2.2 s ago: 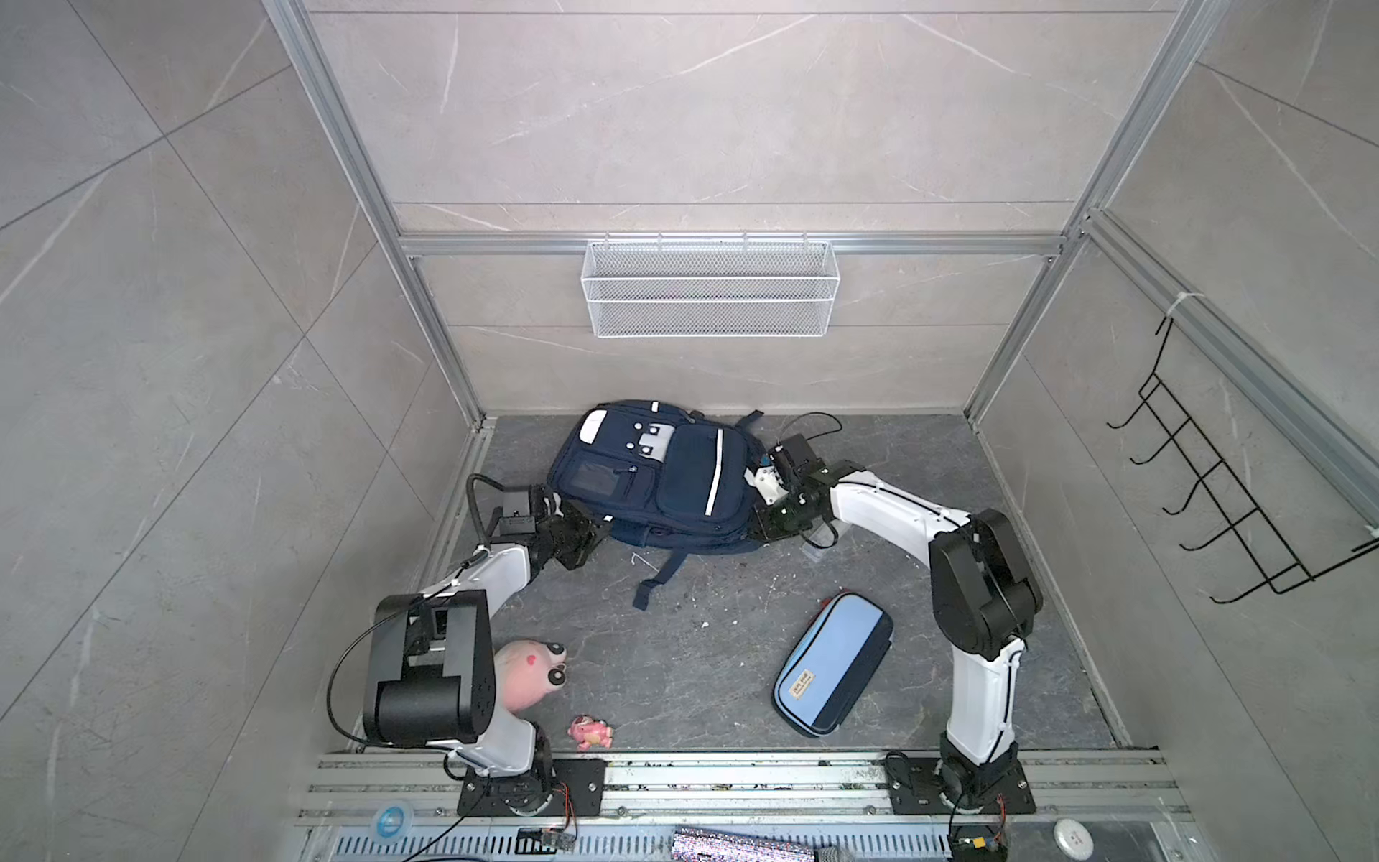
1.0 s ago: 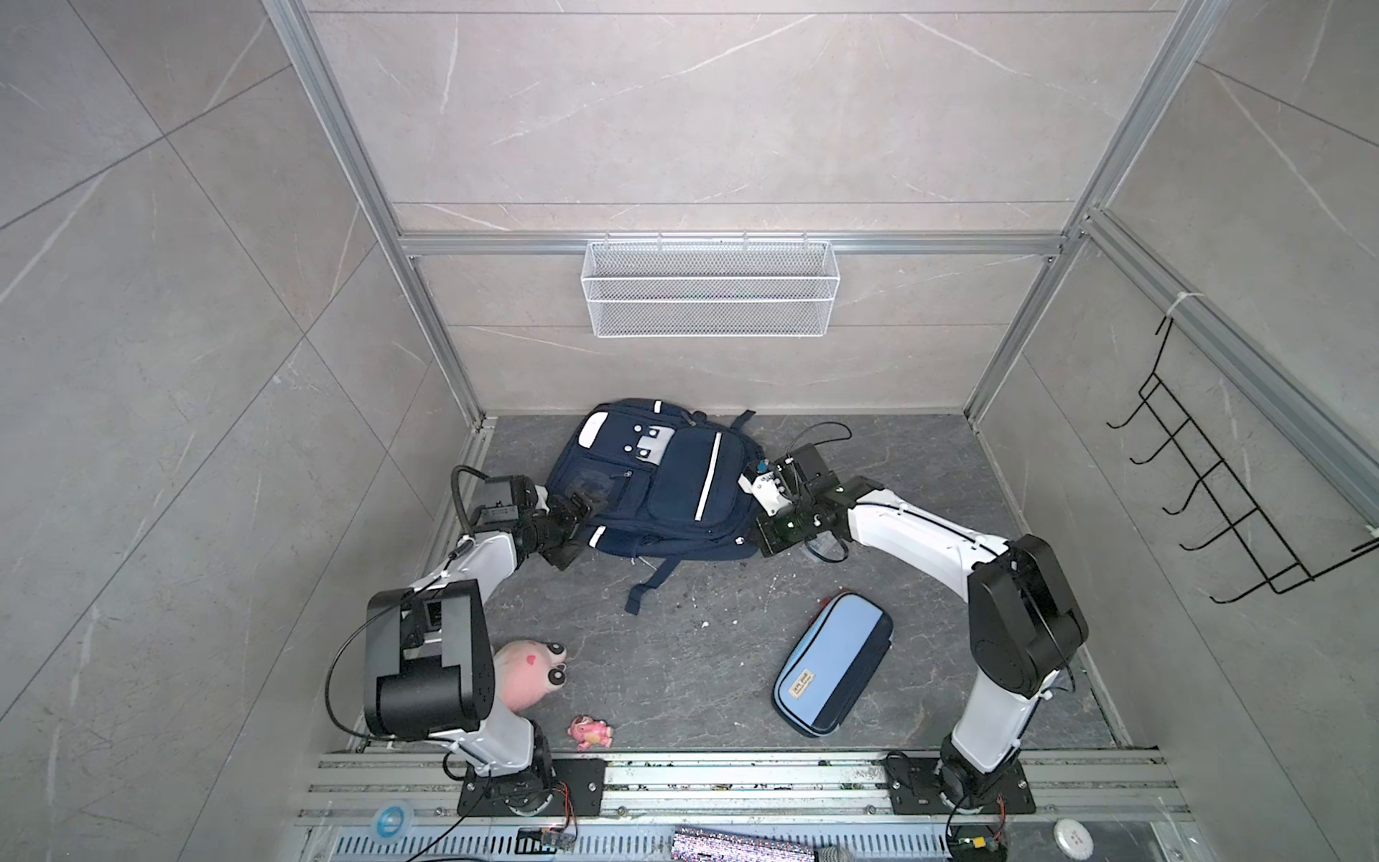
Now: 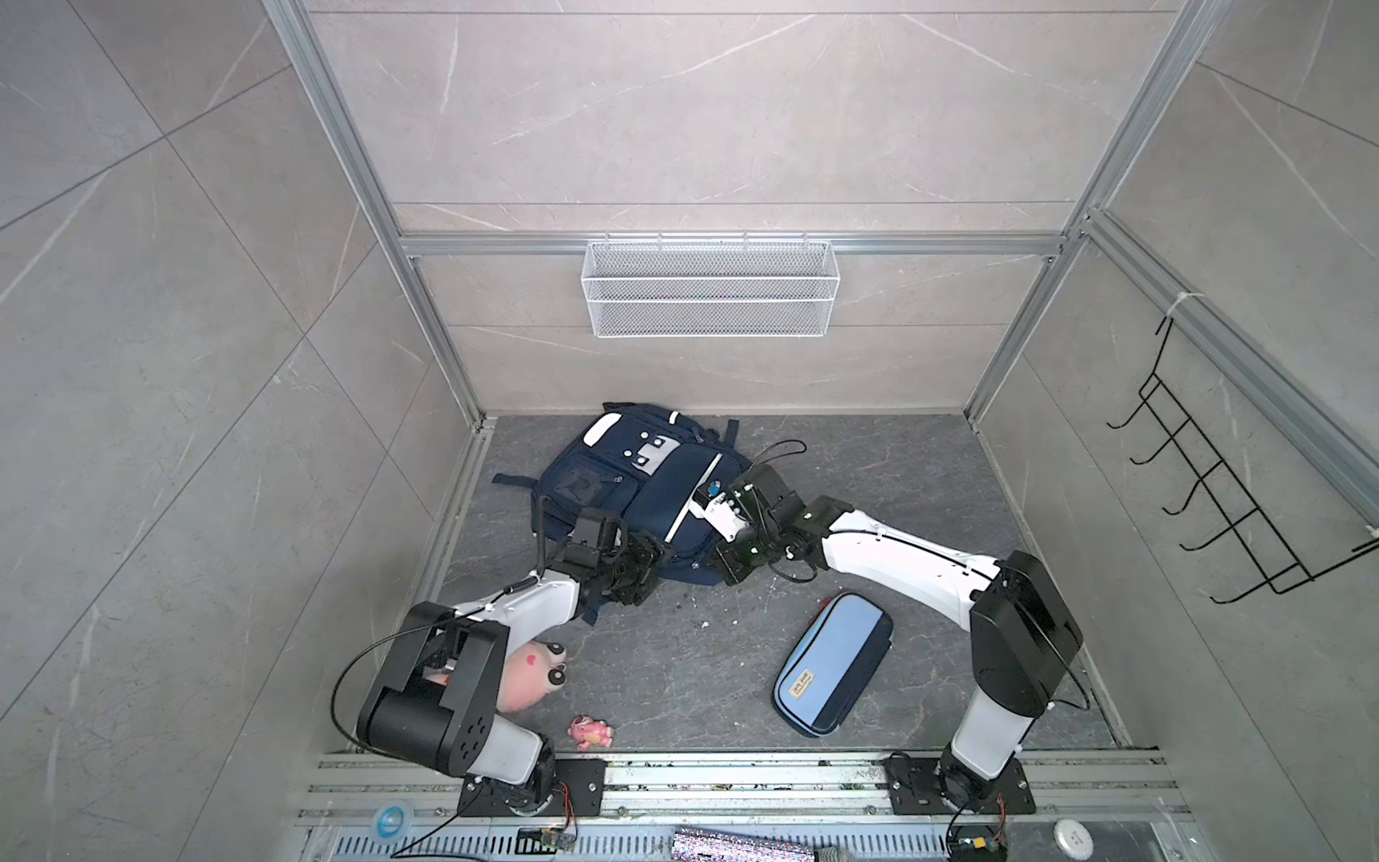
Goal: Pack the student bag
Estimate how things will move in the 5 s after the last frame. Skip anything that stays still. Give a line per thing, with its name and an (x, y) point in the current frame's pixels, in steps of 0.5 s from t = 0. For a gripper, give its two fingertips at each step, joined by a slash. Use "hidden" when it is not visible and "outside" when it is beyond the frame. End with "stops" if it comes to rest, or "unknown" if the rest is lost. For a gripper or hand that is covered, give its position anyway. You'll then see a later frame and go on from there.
left gripper: (662, 552)/(666, 560) (657, 551)/(661, 560) (633, 549)/(637, 556) (628, 549)/(633, 556) (636, 559)/(640, 566) (643, 568)/(647, 576) (649, 575)/(653, 584) (651, 573)/(655, 582) (645, 581)/(649, 589) stops
right gripper: (713, 562)/(720, 571) (709, 564)/(716, 572) (732, 548)/(739, 557) (750, 530)/(759, 545) (732, 551)/(740, 564) (713, 572)/(722, 584) (698, 590)/(706, 600) (696, 596)/(705, 607) (699, 573)/(708, 582) (695, 564)/(704, 572) (687, 566)/(696, 575)

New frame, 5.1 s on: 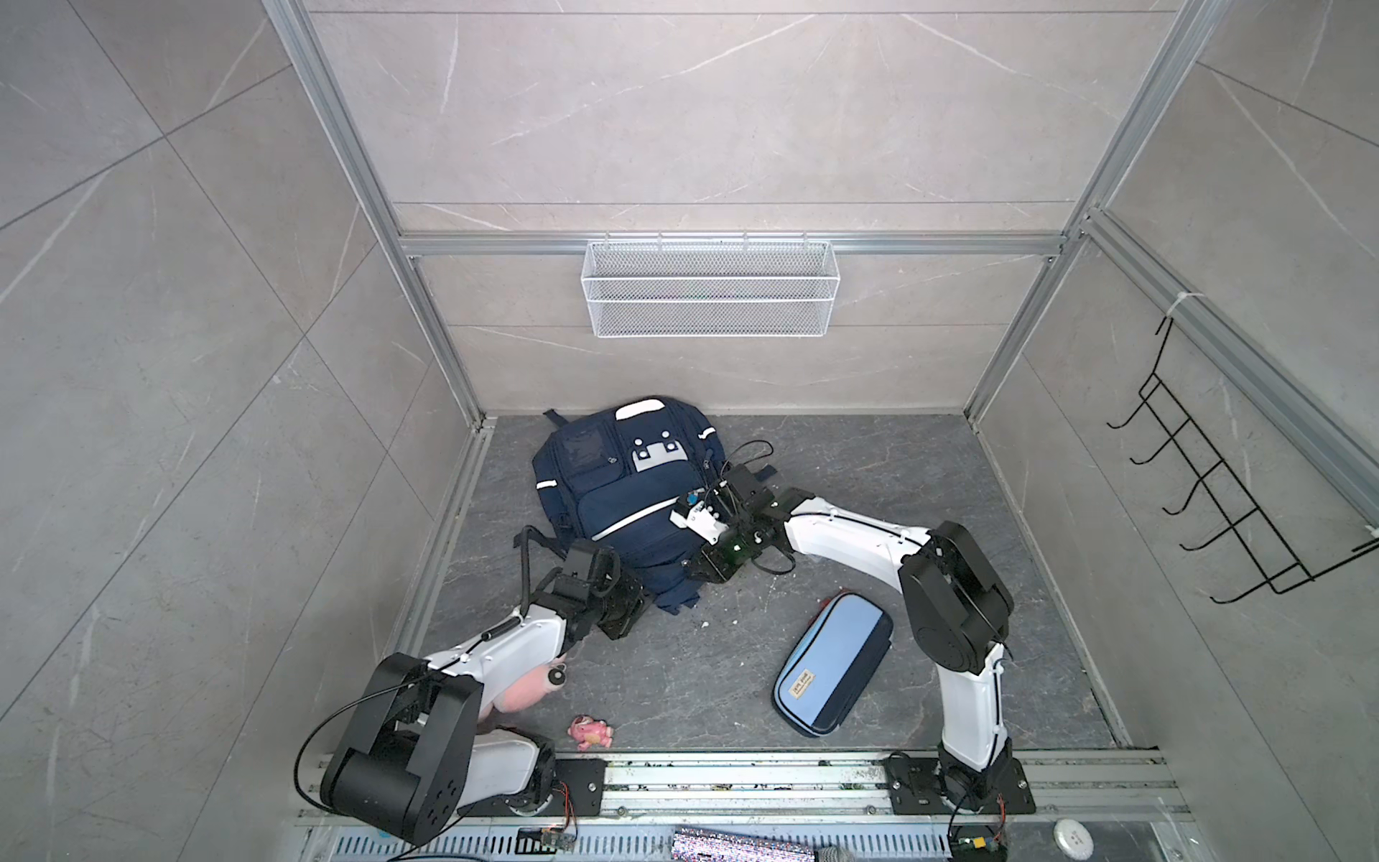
navy blue backpack: (634, 493) (634, 493) (634, 493) (640, 498) (646, 502) (648, 508) (651, 514) stops
left gripper: (642, 584)/(646, 593) (642, 584)/(646, 593) (642, 588)/(646, 597) (631, 592)/(635, 600) (620, 596)/(624, 603) (620, 607)/(624, 613) (624, 614)/(628, 621) (633, 605)/(636, 613) (644, 583)/(644, 596) (644, 563)/(644, 578) (646, 544)/(646, 559)
right gripper: (685, 567)/(694, 575) (687, 565)/(696, 573) (698, 567)/(707, 575) (719, 537)/(727, 546) (741, 508)/(747, 517) (746, 513)/(753, 521) (751, 521)/(758, 529) (751, 524)/(758, 533) (744, 519)/(753, 530) (728, 473)/(741, 486) (724, 480)/(737, 493)

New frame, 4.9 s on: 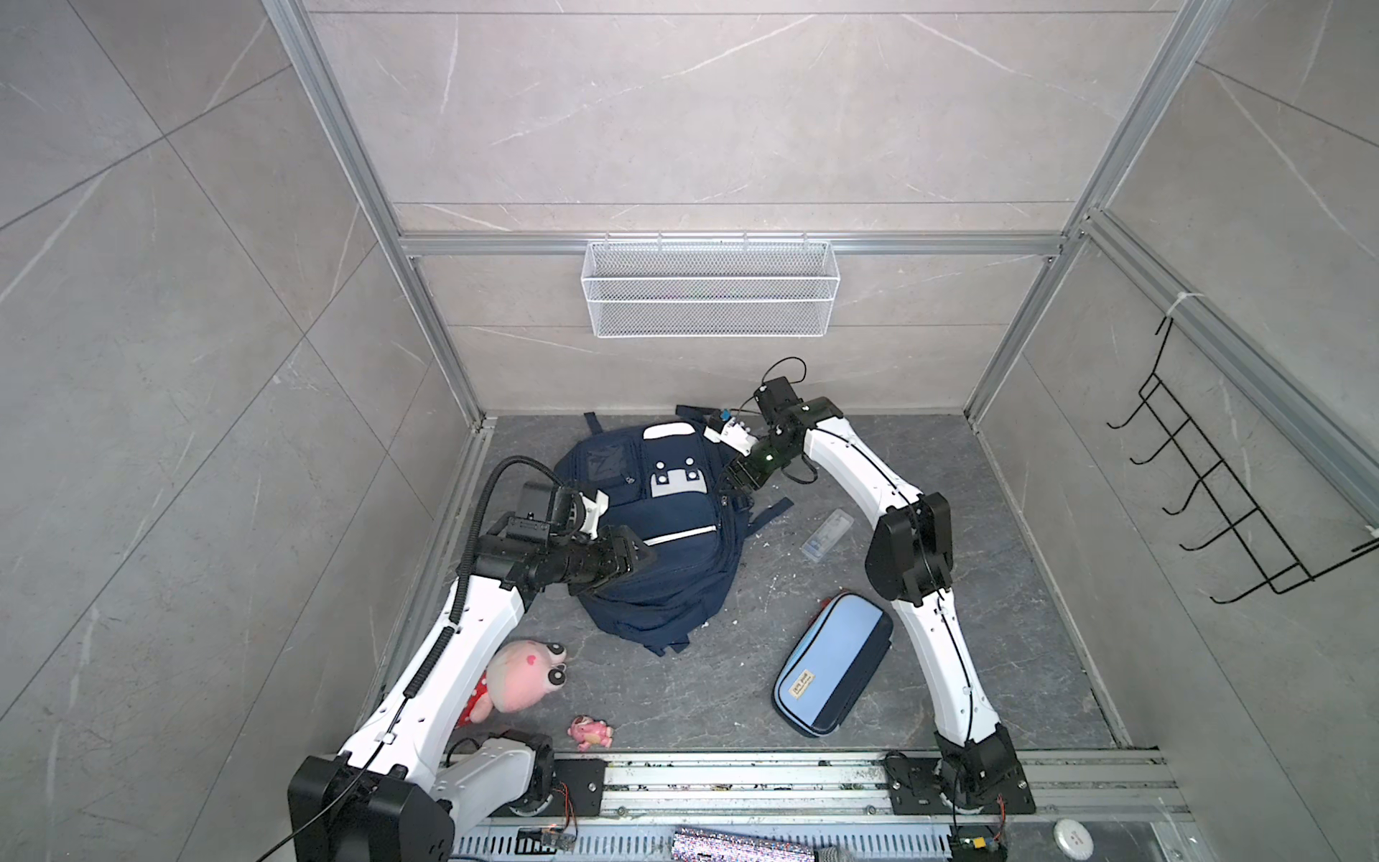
left gripper: (644, 545)/(644, 560) (651, 541)/(651, 556) (653, 553)/(652, 568) (653, 569)/(651, 582) (659, 573)/(655, 584) (668, 574)/(661, 587) (662, 590)/(653, 603) (655, 595)/(644, 608) (650, 593)/(637, 608) (644, 592)/(631, 607) (639, 583)/(624, 598)
right gripper: (726, 476)/(739, 489) (720, 491)/(733, 504) (720, 493)/(733, 506) (722, 491)/(736, 504) (733, 478)/(748, 493) (749, 479)/(764, 494) (737, 496)/(750, 509) (733, 502)/(743, 513) stops

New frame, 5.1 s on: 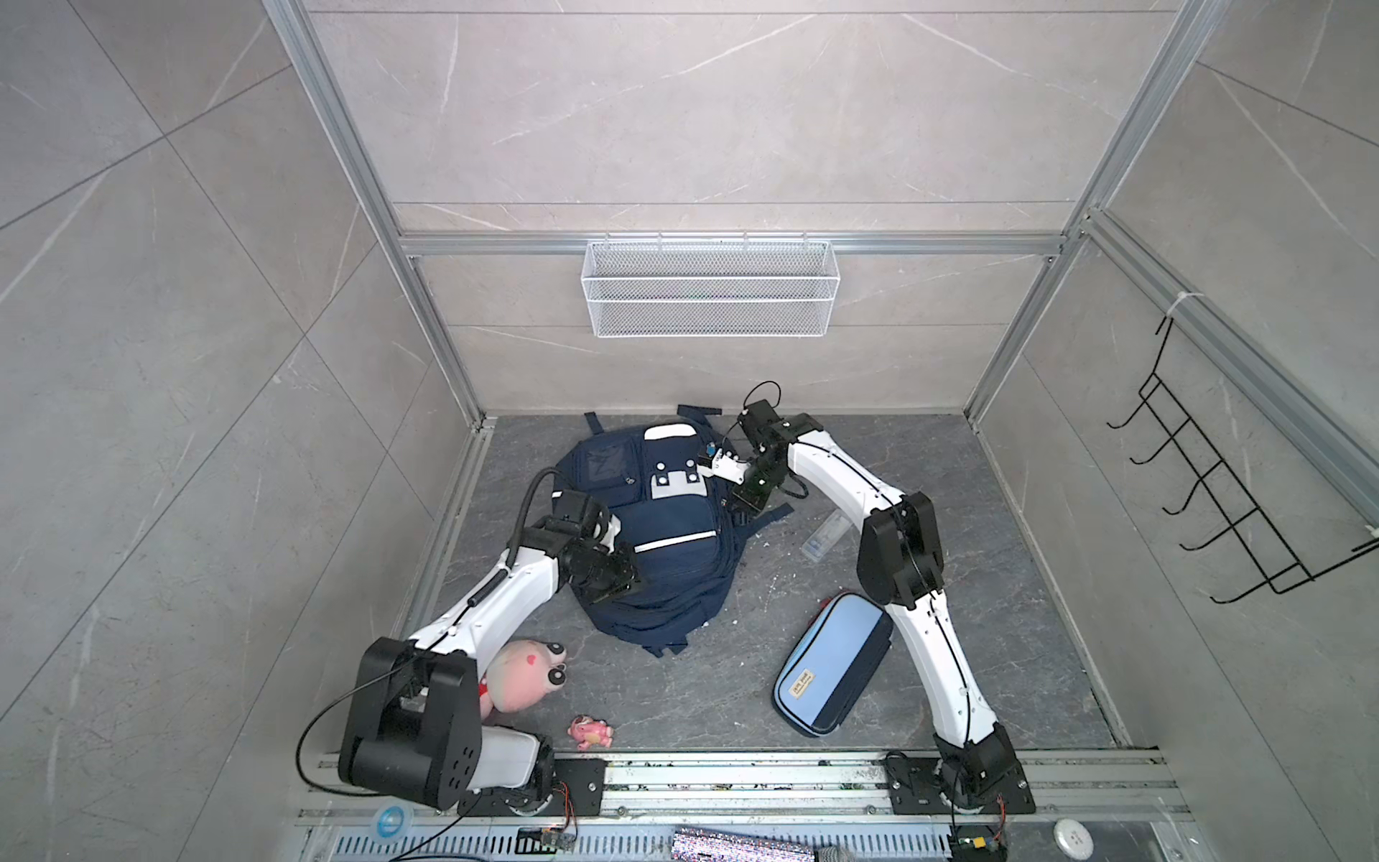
left gripper: (638, 582)/(623, 597) (662, 575)/(644, 586) (679, 582)/(662, 595) (685, 580)/(670, 593) (679, 550)/(669, 560) (677, 517)/(670, 526) (681, 496)/(675, 504) (682, 470)/(678, 478) (680, 458)/(675, 467) stops
right gripper: (724, 504)/(735, 513) (726, 504)/(735, 513) (726, 498)/(735, 506) (726, 493)/(735, 502) (735, 508)/(743, 517) (743, 535)/(749, 543) (728, 553)/(735, 562) (715, 570)/(724, 579) (693, 584)/(701, 592) (666, 589)/(674, 597) (650, 591)/(659, 600)

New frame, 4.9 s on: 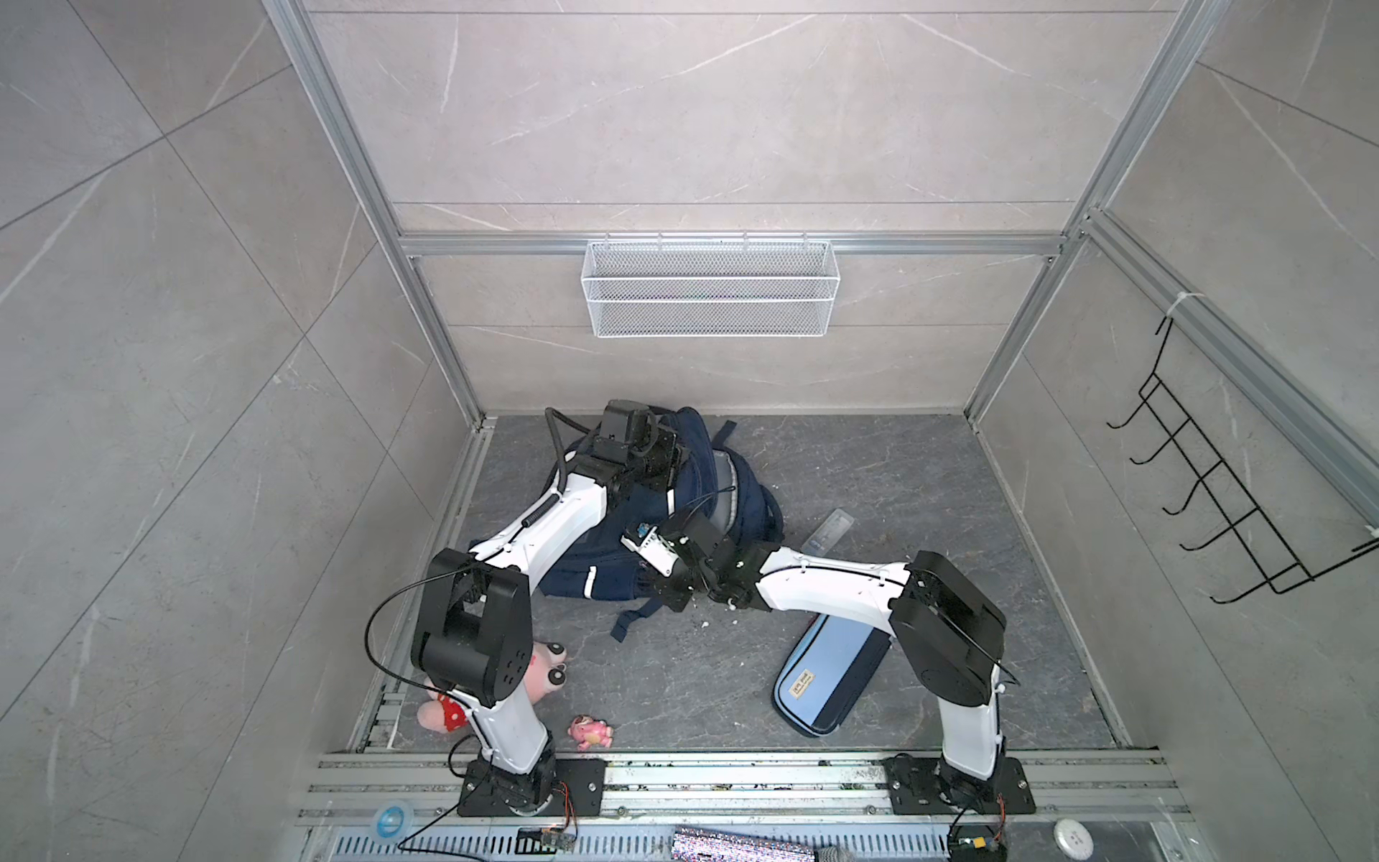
navy blue backpack: (644, 513) (649, 513) (660, 511) (667, 514) (669, 527) (670, 536) (670, 539) (670, 540) (670, 545) (669, 548) (655, 549)
light blue pencil case: (832, 662) (832, 662) (832, 662) (832, 662) (832, 662) (832, 662) (833, 650) (818, 568) (772, 505) (724, 502) hidden
left gripper: (687, 455)/(683, 463) (689, 453)/(685, 461) (680, 436)/(677, 445) (674, 437)/(673, 444) (675, 455)/(675, 462) (678, 470)/(678, 477) (679, 475)/(679, 482) (677, 480)/(677, 487) (677, 487)/(677, 493) (677, 484)/(677, 490) (677, 467)/(677, 474)
right gripper: (651, 590)/(659, 599) (649, 595)/(657, 603) (682, 600)/(698, 620) (777, 607)/(790, 631) (839, 634)/(855, 664) (844, 649)/(863, 680) (843, 638)/(858, 664) (837, 559)/(845, 584) (797, 493)/(801, 517) (741, 494)/(747, 507) (703, 499)/(709, 512)

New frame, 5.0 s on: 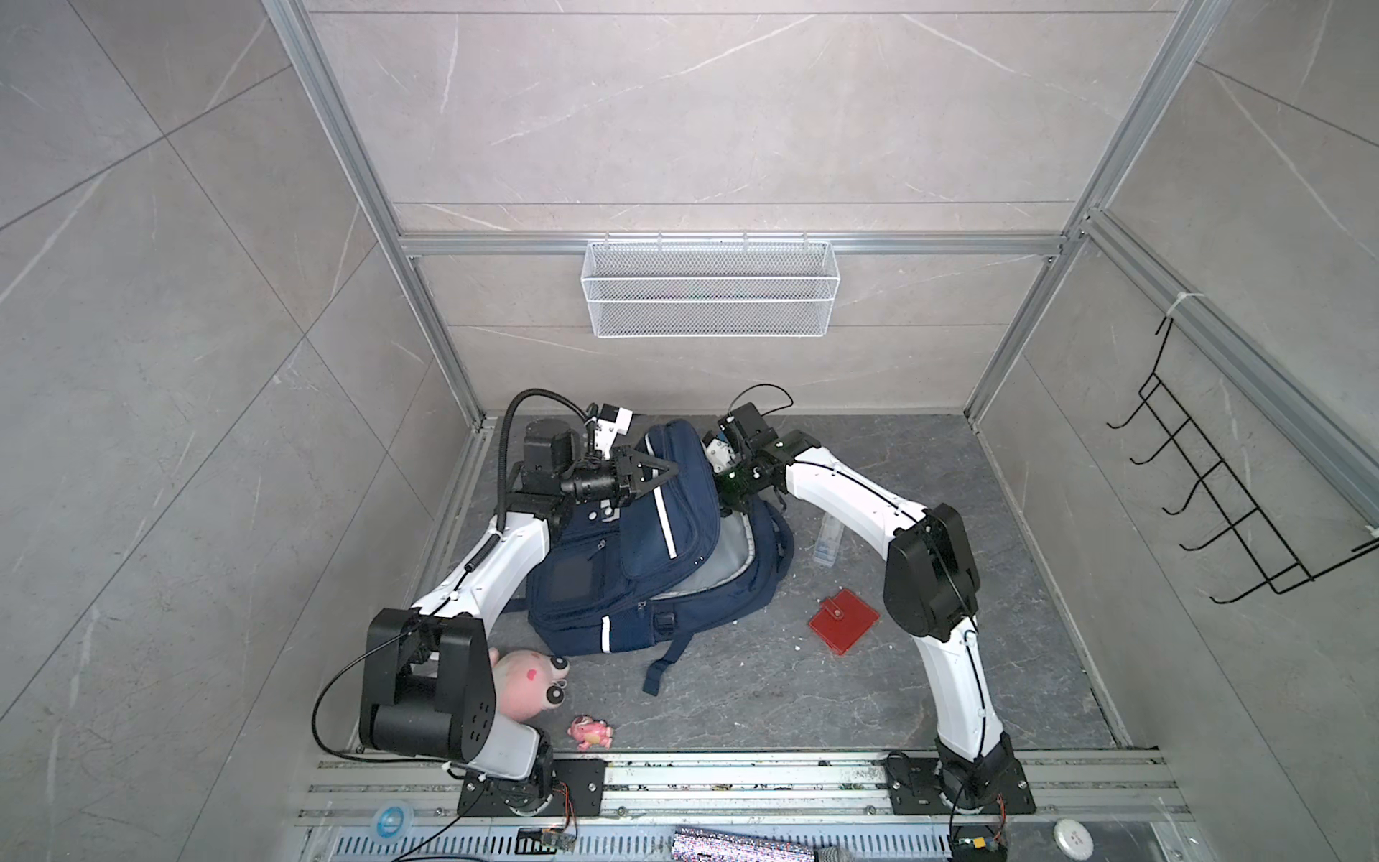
left gripper: (677, 468)/(677, 474) (681, 459)/(681, 465) (695, 450)/(695, 457) (701, 445)/(701, 452) (707, 441)/(707, 447) (705, 447)/(705, 453) (699, 456)/(699, 463) (700, 469)/(696, 479) (706, 466)/(696, 487) (664, 556)/(652, 584) (638, 601)/(612, 651)
right gripper: (702, 498)/(709, 511) (705, 513)/(711, 526) (715, 513)/(721, 526) (718, 509)/(724, 523) (721, 505)/(727, 520) (735, 492)/(741, 510) (754, 476)/(758, 497) (762, 486)/(767, 507) (765, 497)/(769, 519) (759, 502)/(763, 525) (748, 493)/(752, 517)

